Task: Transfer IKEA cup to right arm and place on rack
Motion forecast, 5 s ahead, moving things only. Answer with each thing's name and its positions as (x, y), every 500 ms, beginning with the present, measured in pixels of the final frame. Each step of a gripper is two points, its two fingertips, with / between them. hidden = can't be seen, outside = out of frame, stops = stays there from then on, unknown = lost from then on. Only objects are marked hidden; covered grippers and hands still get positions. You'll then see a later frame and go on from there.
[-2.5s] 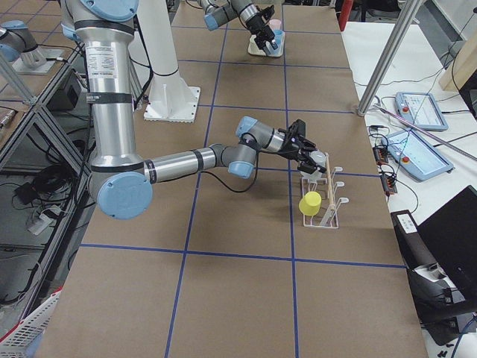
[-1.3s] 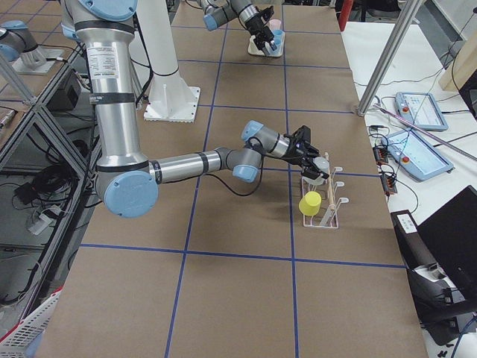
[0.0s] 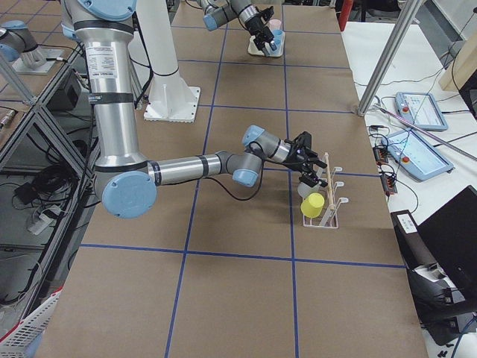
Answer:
white cup: (256, 44) (256, 44) (256, 44) (256, 44) (256, 44) (256, 44) (256, 44) (256, 44) (256, 42) (256, 32) (260, 23)
robot's left gripper: (269, 55)/(276, 49) (272, 48)/(279, 43) (275, 26)/(281, 26) (271, 10)/(274, 14) (266, 13)/(269, 19) (258, 26)/(261, 33) (254, 31)/(257, 38) (253, 34)/(255, 40) (251, 36)/(253, 41) (250, 33)/(250, 33) (258, 16)/(258, 16)
robot's right gripper: (326, 168)/(326, 185) (327, 157)/(328, 176) (314, 135)/(316, 156) (301, 97)/(299, 119) (293, 72)/(288, 94) (285, 62)/(278, 83) (278, 64)/(271, 84) stops

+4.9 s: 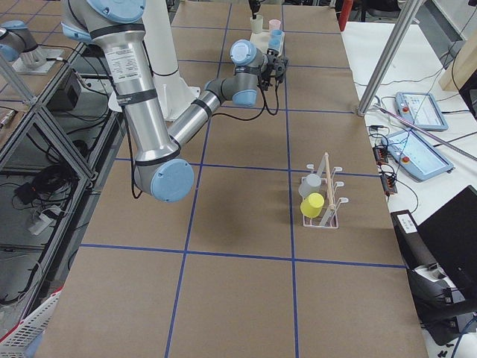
white cup: (256, 24) (274, 18) (278, 23) (279, 29) (278, 35) (274, 39) (269, 44) (266, 48) (265, 50) (264, 52) (263, 54)
robot's left gripper: (255, 18)/(255, 18) (272, 13)/(272, 13) (278, 19)/(278, 19) (276, 33)/(277, 32) (269, 35)/(270, 35) (261, 44)/(261, 44) (260, 50)/(260, 49) (259, 52)/(259, 51) (258, 54)/(258, 54) stops
robot's right gripper: (277, 63)/(271, 84) (277, 61)/(271, 82) (278, 57)/(272, 78) (276, 50)/(270, 72) (273, 48)/(266, 68) stops

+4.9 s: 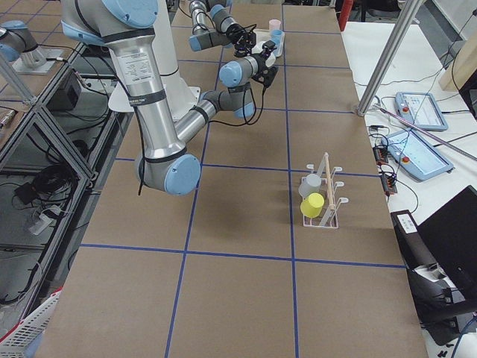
white cup: (263, 54) (263, 54) (263, 54) (271, 59) (287, 70) (302, 89) (311, 110) (310, 129) (310, 146) (312, 150) (314, 154)
robot's left gripper: (256, 56)/(256, 56) (255, 57)/(256, 56) (255, 59)/(258, 54) (249, 61)/(261, 45) (251, 62)/(261, 45) (257, 62)/(263, 49) (264, 56)/(271, 50) stops
robot's right gripper: (275, 47)/(267, 66) (275, 47)/(266, 66) (274, 50)/(268, 64) (277, 51)/(271, 64) (295, 60)/(291, 75) (309, 85)/(308, 101) (324, 107)/(322, 122) (320, 131)/(318, 142) (320, 139)/(318, 149) (321, 145)/(319, 155) (324, 149)/(322, 159)

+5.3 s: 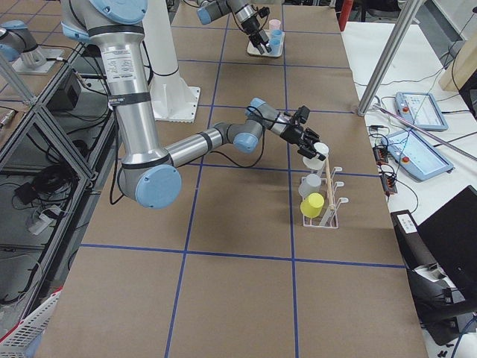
white cup: (316, 156) (314, 159) (312, 161) (311, 166) (310, 172) stops
robot's left gripper: (264, 52)/(270, 51) (264, 53)/(270, 51) (264, 53)/(270, 51) (264, 52)/(270, 50) (265, 51)/(271, 49) (271, 38)/(277, 40) (276, 20)/(278, 28) (281, 8)/(280, 15) (284, 3)/(282, 9) (280, 6)/(278, 12) (278, 9)/(278, 15)
robot's right gripper: (326, 150)/(324, 159) (325, 154)/(323, 163) (322, 154)/(320, 164) (320, 154)/(318, 166) (316, 140)/(315, 154) (301, 122)/(302, 138) (285, 102)/(286, 120) (281, 73)/(278, 93) (279, 58)/(273, 78) stops

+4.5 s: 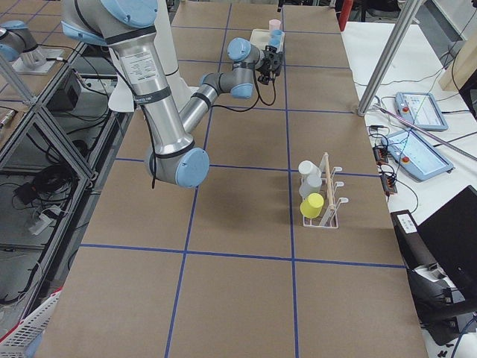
pink cup: (275, 28) (275, 28) (275, 28) (275, 28) (274, 28) (280, 13) (291, 5) (305, 2) (300, 15) (296, 28) (291, 35)
robot's left gripper: (280, 5)/(278, 12) (278, 9)/(278, 15) (275, 14)/(275, 20) (274, 18)/(274, 24) (274, 22)/(274, 23) (279, 10)/(279, 10) outside outside (296, 15)/(296, 15) (290, 28)/(291, 28) (286, 35)/(286, 34)
robot's right gripper: (277, 59)/(272, 79) (276, 59)/(271, 79) (276, 60)/(271, 79) (276, 60)/(271, 79) (276, 60)/(271, 80) (276, 60)/(271, 80) (276, 60)/(271, 80) (276, 58)/(271, 78) (276, 51)/(271, 71) (279, 46)/(272, 66) (280, 50)/(273, 70)

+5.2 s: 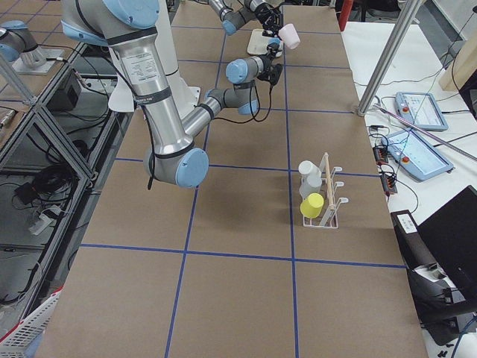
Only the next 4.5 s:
pink cup: (289, 37) (285, 38) (281, 39) (277, 40) (276, 42) (275, 44) (274, 47) stops
robot's left gripper: (283, 38)/(283, 38) (277, 40)/(277, 39) (272, 41)/(272, 40) (269, 43)/(269, 42) (267, 45)/(267, 44) (266, 47)/(266, 47) stops
robot's right gripper: (280, 50)/(273, 69) (280, 41)/(273, 60) stops

